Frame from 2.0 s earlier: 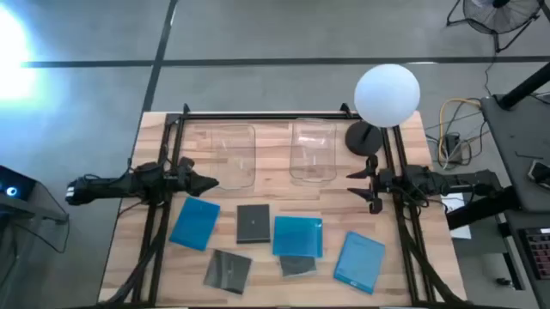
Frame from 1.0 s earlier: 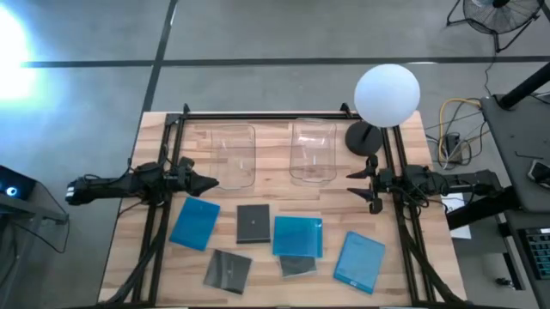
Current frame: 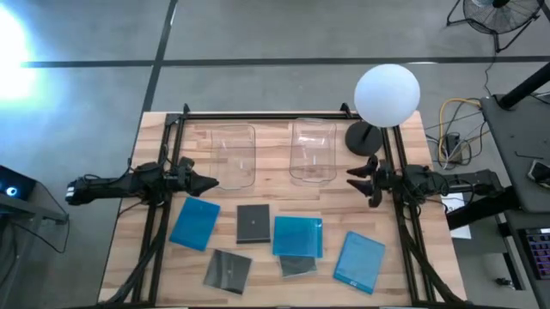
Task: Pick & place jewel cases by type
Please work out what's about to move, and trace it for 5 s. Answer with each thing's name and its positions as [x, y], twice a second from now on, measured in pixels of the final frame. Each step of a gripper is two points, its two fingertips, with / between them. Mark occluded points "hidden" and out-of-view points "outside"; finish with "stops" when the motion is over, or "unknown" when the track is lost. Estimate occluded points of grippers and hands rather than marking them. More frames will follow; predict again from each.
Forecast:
blue plastic case: [297, 236] [297, 236] [297, 236] [297, 236] [297, 236] [296, 236] [296, 236] [295, 236] [291, 235] [288, 234] [286, 233]
light blue plastic case: [359, 262] [359, 262] [359, 262] [359, 262] [359, 262] [359, 262] [357, 262] [357, 262] [352, 258] [346, 255] [345, 253]
robot's left gripper: [220, 185]/[219, 183] [220, 179]/[219, 179] [220, 176]/[219, 176] [219, 172]/[219, 172] [221, 178]/[221, 179] [230, 198]/[231, 200] [246, 204]/[247, 208] [262, 226]/[262, 226] [272, 242]/[272, 242] [280, 242]/[280, 242] [264, 229]/[264, 229]
robot's right gripper: [347, 180]/[346, 172] [341, 169]/[341, 171] [328, 178]/[328, 180] [329, 222]/[335, 221] [324, 241]/[331, 240] [313, 237]/[320, 237] [311, 236]/[318, 237] [311, 234]/[318, 235] [314, 233]/[321, 233] [302, 229]/[308, 229] [301, 224]/[307, 223]

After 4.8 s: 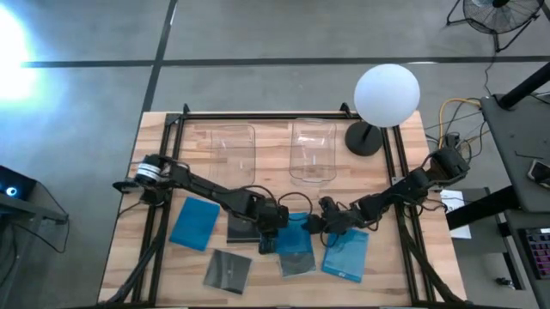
blue plastic case: [286, 233] [285, 232] [287, 232] [297, 209] [307, 186] [317, 163] [315, 154] [313, 148] [309, 169] [304, 191] [301, 195]
light blue plastic case: [345, 254] [345, 251] [349, 253] [347, 250] stops
clear plastic bin: [313, 150] [313, 150] [313, 150] [313, 150] [313, 150] [313, 150] [312, 150] [307, 150] [302, 168] [304, 195] [299, 202]
robot's left gripper: [278, 234]/[278, 234] [259, 235]/[259, 235] [262, 239]/[262, 239] [268, 235]/[268, 235] [267, 219]/[267, 219] [276, 193]/[276, 193] [263, 177]/[263, 177] [257, 178]/[257, 178] stops
robot's right gripper: [301, 226]/[307, 226] [302, 218]/[308, 218] [306, 228]/[313, 227] [298, 222]/[304, 221] [304, 215]/[304, 215] [329, 170]/[329, 170] [327, 155]/[328, 155] [316, 153]/[317, 152] [318, 165]/[318, 164] [313, 189]/[312, 188] [311, 188]/[309, 183]

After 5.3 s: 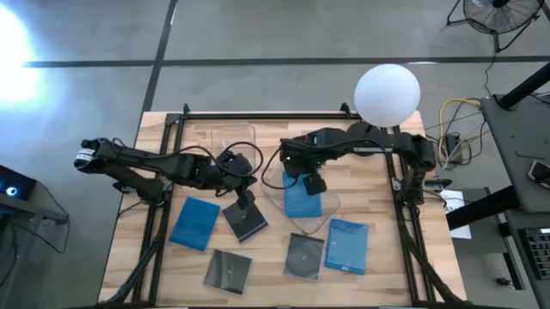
blue plastic case: [302, 194] [299, 194] [295, 201] [294, 200] [294, 197] [298, 182] [312, 165] [311, 167] [311, 164] [310, 171] [306, 174]
clear plastic bin: [299, 202] [299, 202] [299, 202] [299, 202] [299, 198] [301, 180] [316, 162] [316, 164] [315, 160] [314, 166] [308, 167]
robot's left gripper: [256, 179]/[256, 179] [252, 179]/[252, 179] [250, 179]/[250, 179] [249, 179]/[249, 179] [242, 179]/[242, 179] [236, 176]/[236, 176] stops
robot's right gripper: [304, 179]/[299, 166] [315, 172]/[323, 160] [286, 178]/[292, 168] [294, 171]/[294, 156] [284, 168]/[283, 155] [295, 135]/[295, 134] [313, 127]/[314, 125] [311, 137]/[313, 124] [333, 191]/[330, 178] [325, 204]/[324, 192] [289, 193]/[291, 184]

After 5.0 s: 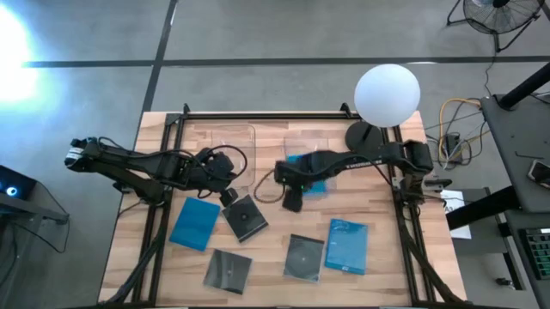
blue plastic case: [306, 174] [308, 160] stops
dark gray jewel case: [303, 257] [303, 257] [303, 257] [303, 257] [303, 257] [304, 255] [305, 251] [297, 235] stops
clear plastic bin: [308, 167] [312, 149] stops
robot's left gripper: [236, 175]/[236, 175] [235, 176]/[235, 176] [250, 199]/[250, 199] [246, 225]/[246, 225] [243, 240]/[243, 240] [241, 244]/[241, 244] [240, 244]/[240, 244] [242, 239]/[242, 239] [260, 249]/[261, 253] [265, 255]/[266, 264] [269, 251]/[271, 259]
robot's right gripper: [289, 193]/[291, 184] [312, 197]/[314, 187] [315, 253]/[322, 248] [315, 260]/[321, 256] [311, 291]/[315, 284] [293, 298]/[296, 289] [273, 273]/[277, 264] [294, 242]/[299, 235] [313, 227]/[320, 222] [306, 228]/[315, 222] [306, 235]/[315, 230]

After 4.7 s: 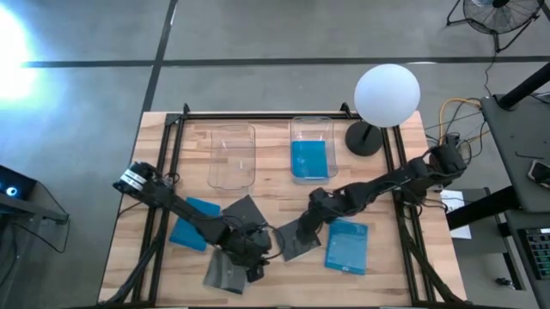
dark gray jewel case: [297, 238] [295, 239] [289, 245] [289, 245] [289, 245] [289, 244] [284, 243] [283, 243] [283, 238] [274, 223] [266, 209]
robot's left gripper: [268, 254]/[269, 263] [269, 251]/[270, 259] [268, 252]/[269, 260] [267, 252]/[268, 260] [268, 252]/[270, 260] [268, 251]/[269, 259] [267, 252]/[269, 260] [268, 252]/[269, 260] [268, 251]/[269, 259] [257, 241]/[259, 250] [236, 231]/[240, 240]
robot's right gripper: [307, 225]/[316, 220] [303, 239]/[311, 233] [298, 243]/[305, 237] [305, 241]/[313, 234] [300, 249]/[308, 243] [300, 250]/[306, 244] [290, 245]/[295, 238] [289, 245]/[295, 239] [285, 249]/[288, 246] [288, 246]/[289, 246] [273, 219]/[273, 218]

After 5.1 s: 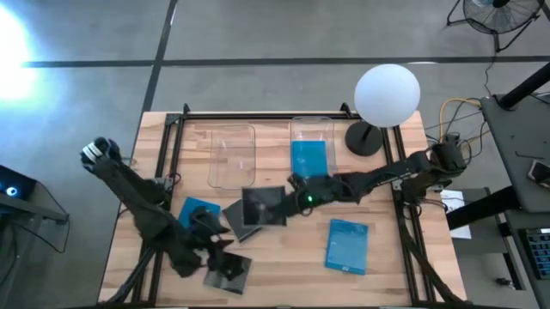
dark gray jewel case: [264, 206] [249, 183] [233, 160] [235, 159] [235, 163] [235, 168] [236, 172] [236, 173] stops
robot's left gripper: [231, 230]/[234, 238] [210, 194]/[212, 201] [200, 178]/[202, 186] [193, 167]/[195, 175] [192, 161]/[194, 169] [191, 158]/[193, 165] [201, 183]/[204, 190] [205, 212]/[206, 220] [220, 207]/[222, 213] [227, 204]/[227, 204] [228, 206]/[228, 206]
robot's right gripper: [268, 209]/[269, 209] [243, 170]/[244, 170] [232, 158]/[233, 158] [236, 159]/[239, 159] [237, 158]/[247, 157] [246, 172]/[254, 168] [280, 195]/[288, 186] [256, 230]/[266, 226] [263, 242]/[273, 238] [263, 242]/[274, 240] [263, 244]/[274, 243]

